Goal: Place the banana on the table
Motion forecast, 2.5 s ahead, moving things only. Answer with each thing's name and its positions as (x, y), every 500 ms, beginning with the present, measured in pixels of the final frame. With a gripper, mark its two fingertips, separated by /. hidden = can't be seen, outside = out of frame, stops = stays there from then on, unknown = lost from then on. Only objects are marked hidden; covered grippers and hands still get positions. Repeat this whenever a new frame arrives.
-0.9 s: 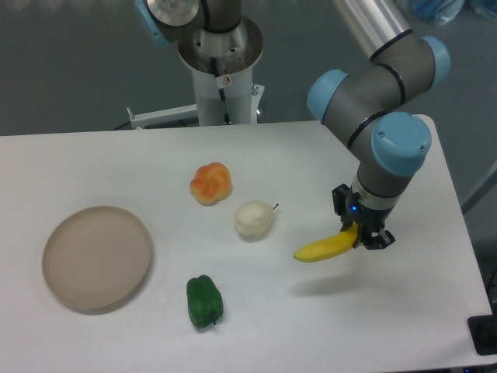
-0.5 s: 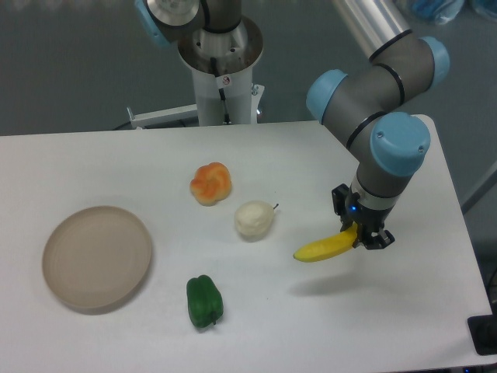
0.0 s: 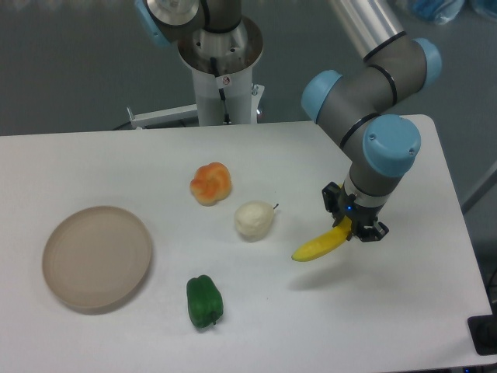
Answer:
yellow banana: (334, 230) (320, 213) (312, 204) (310, 208) stops
gripper: (343, 232)/(343, 232) (329, 214)/(328, 214) (323, 208)/(311, 202) (345, 214)/(308, 196) (371, 228)/(336, 201) (369, 239)/(338, 206)

